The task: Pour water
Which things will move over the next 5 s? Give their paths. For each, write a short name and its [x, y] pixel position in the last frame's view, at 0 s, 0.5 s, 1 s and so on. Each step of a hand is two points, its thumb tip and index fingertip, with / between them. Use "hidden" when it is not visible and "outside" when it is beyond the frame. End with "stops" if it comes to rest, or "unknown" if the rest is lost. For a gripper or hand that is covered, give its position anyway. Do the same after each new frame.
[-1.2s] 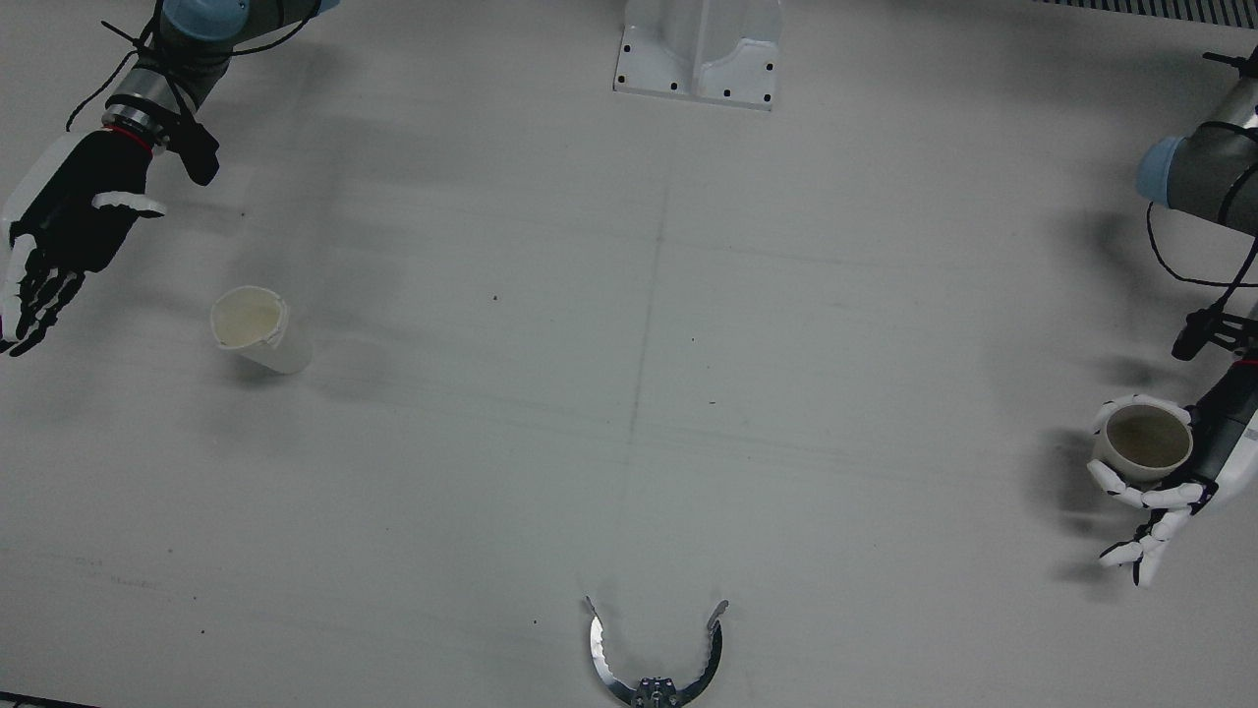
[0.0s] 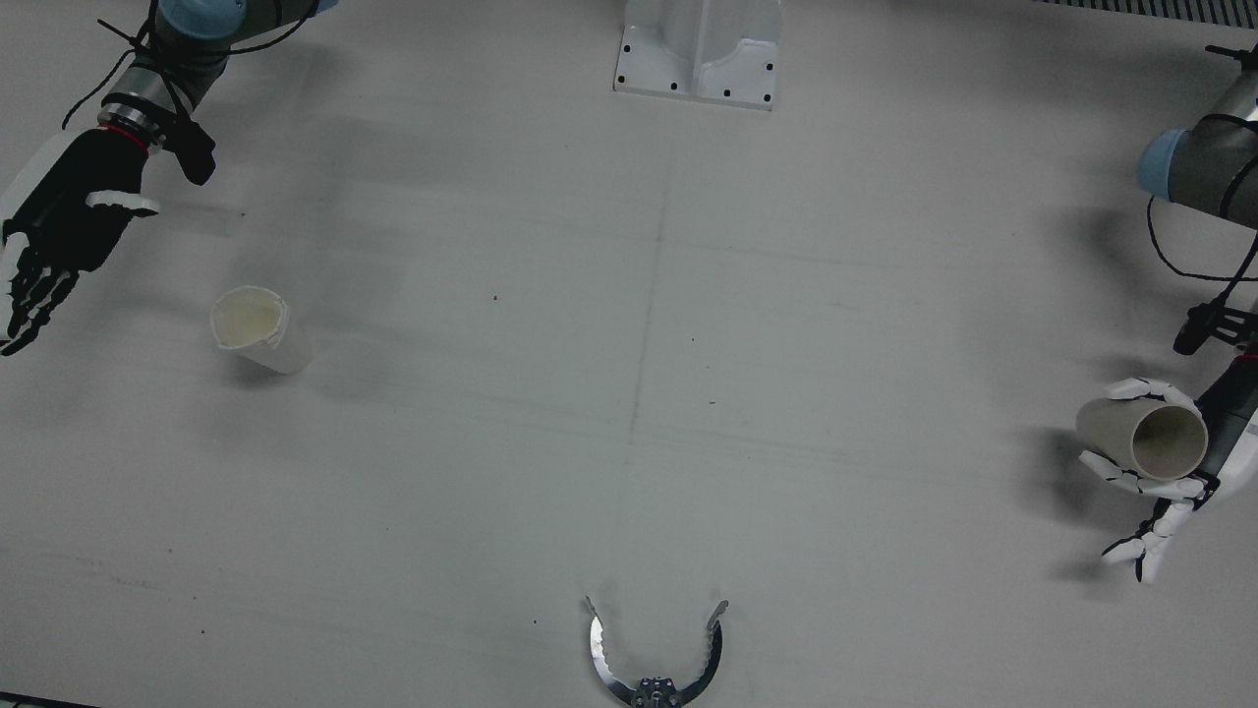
white paper cup: [259, 328] [259, 328] [259, 328] [259, 328] [259, 328] [259, 328] [259, 328] [248, 322] [234, 315] [214, 307] [171, 295]
beige cylindrical cup: [1142, 437] [1150, 436] [1159, 434] [1167, 433] [1175, 431] [1181, 431] [1185, 431] [1184, 429] [1183, 428] [1156, 423] [1021, 401]
left robot hand: [157, 210]/[0, 342] [179, 234]/[11, 362] [202, 257]/[26, 381] [240, 271]/[73, 392] [279, 286]/[119, 403] [303, 294]/[173, 402] [313, 296]/[234, 386] [304, 298]/[240, 363] [290, 300]/[232, 339] [272, 299]/[218, 317] [236, 290]/[178, 309]
right robot hand: [1107, 389]/[1081, 454] [1111, 390]/[1086, 454] [1115, 391]/[1092, 454] [1124, 391]/[1100, 453] [1132, 391]/[1108, 453] [1137, 391]/[1114, 453] [1140, 391]/[1118, 454] [1138, 390]/[1117, 452] [1135, 389]/[1116, 450] [1108, 383]/[1089, 444] [979, 359]/[953, 419]

